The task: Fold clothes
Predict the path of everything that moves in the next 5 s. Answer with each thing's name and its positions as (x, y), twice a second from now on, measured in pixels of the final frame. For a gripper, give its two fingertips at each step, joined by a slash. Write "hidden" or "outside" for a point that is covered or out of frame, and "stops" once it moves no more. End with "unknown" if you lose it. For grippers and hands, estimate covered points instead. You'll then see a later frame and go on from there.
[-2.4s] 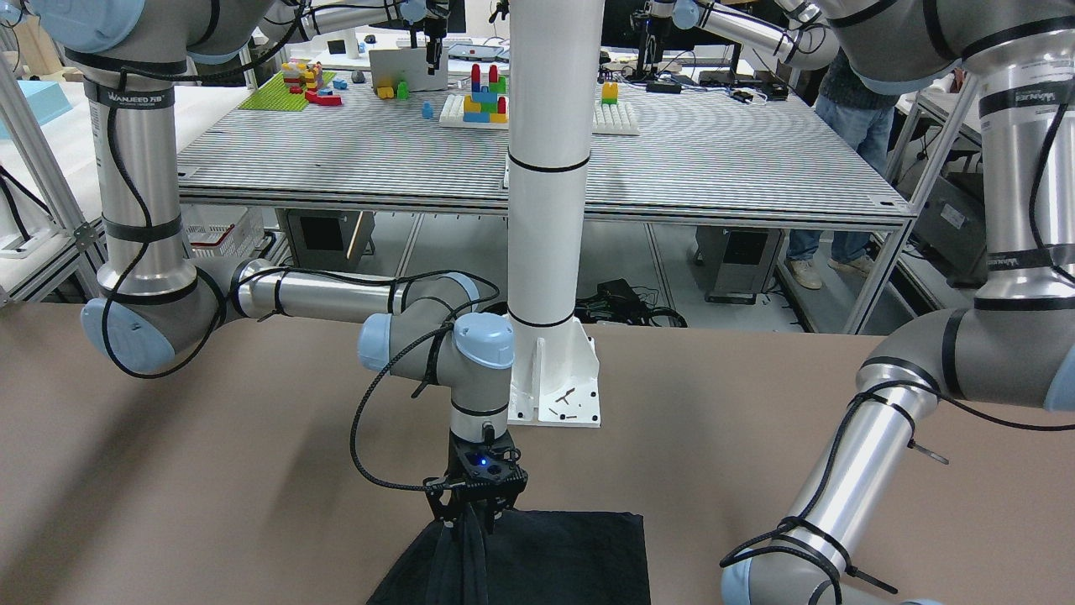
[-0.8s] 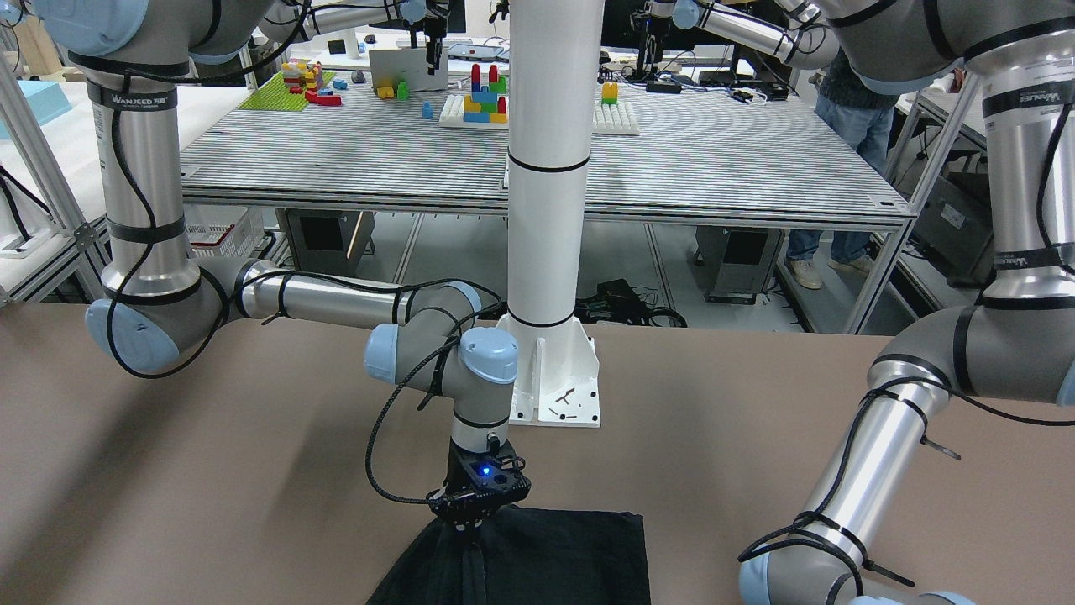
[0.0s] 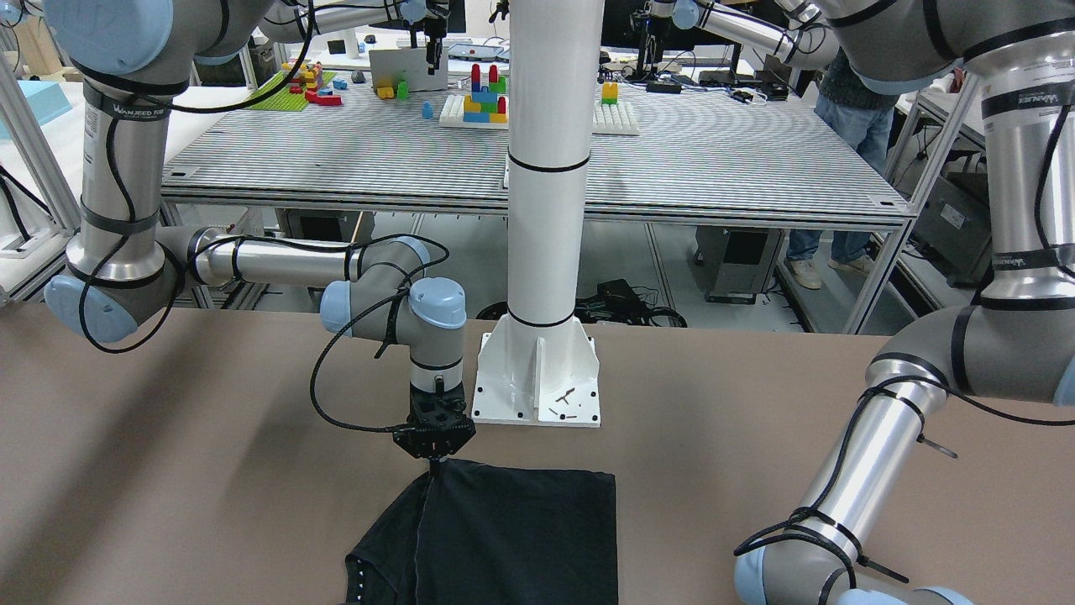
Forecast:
left gripper: (432, 465)/(438, 465) (404, 487)/(441, 485) (380, 508)/(443, 503) outside outside outside outside (430, 521)/(410, 503) (431, 513)/(411, 494) (435, 501)/(416, 484) (444, 494)/(424, 478)

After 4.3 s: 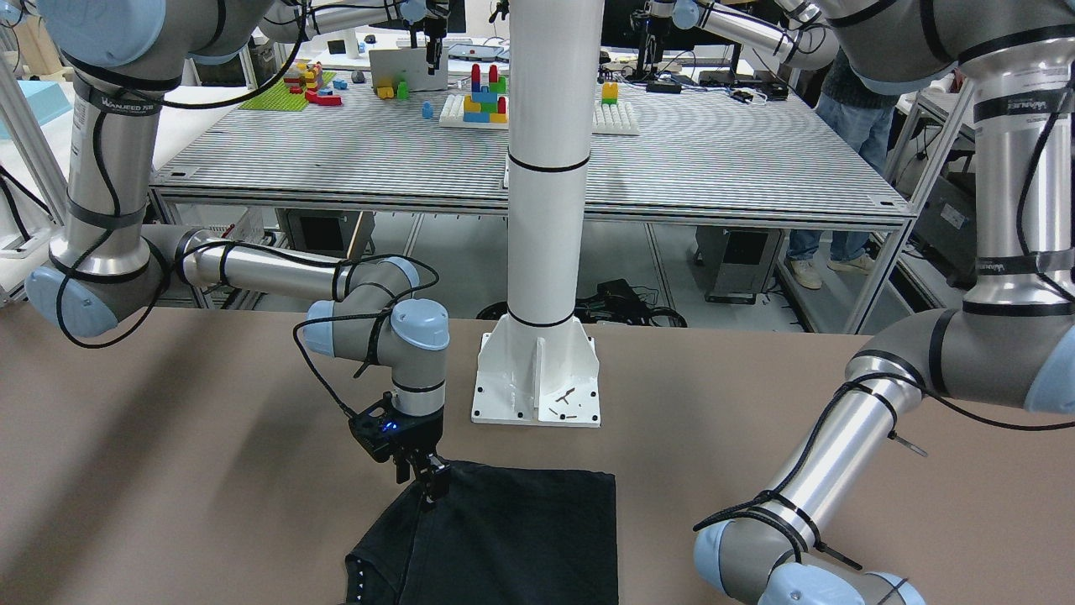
left gripper: (432, 504)/(413, 486) (440, 497)/(421, 480) (449, 490)/(429, 475) (449, 482)/(434, 471) (450, 474)/(439, 467) (450, 467)/(443, 464) stops
right gripper: outside outside outside outside outside outside (624, 587)/(665, 587) (608, 526)/(640, 522) (594, 471)/(618, 464) (601, 473)/(617, 470) (606, 474)/(616, 472)

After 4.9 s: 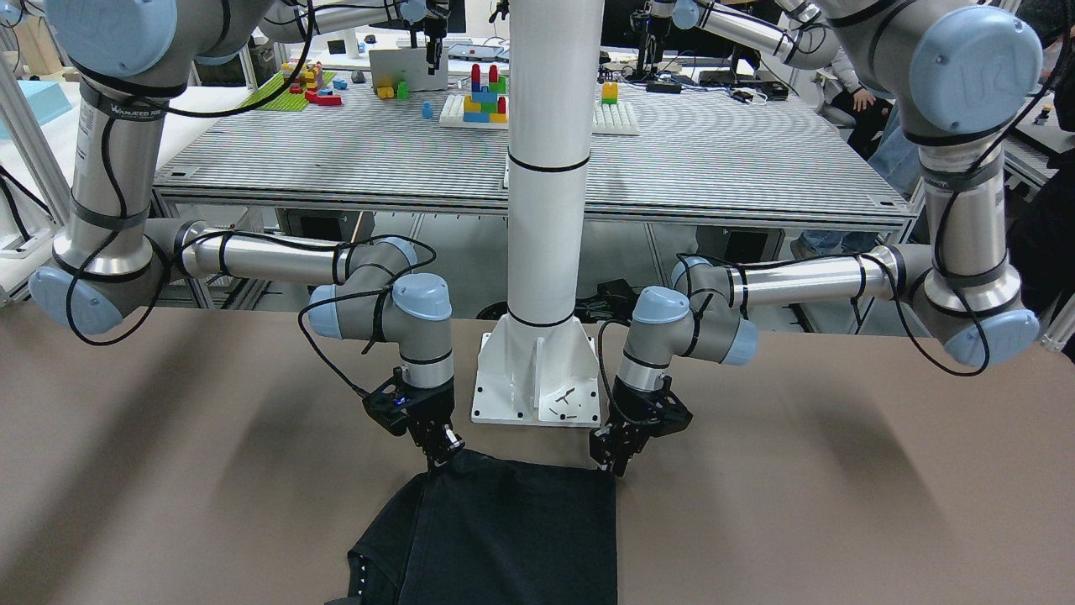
black T-shirt: (494, 541) (494, 540) (494, 538) (495, 521) (488, 553) (484, 573) hidden hidden hidden hidden hidden
left gripper: (443, 467)/(437, 464) (443, 465)/(437, 462) (443, 461)/(436, 458) (434, 432)/(428, 428) (404, 506)/(396, 501) (386, 553)/(378, 548) outside outside outside outside outside
right gripper: (606, 476)/(616, 474) (604, 468)/(612, 466) (601, 457)/(608, 455) (601, 412)/(608, 410) (609, 502)/(616, 499) (613, 560)/(621, 556) outside outside outside outside outside

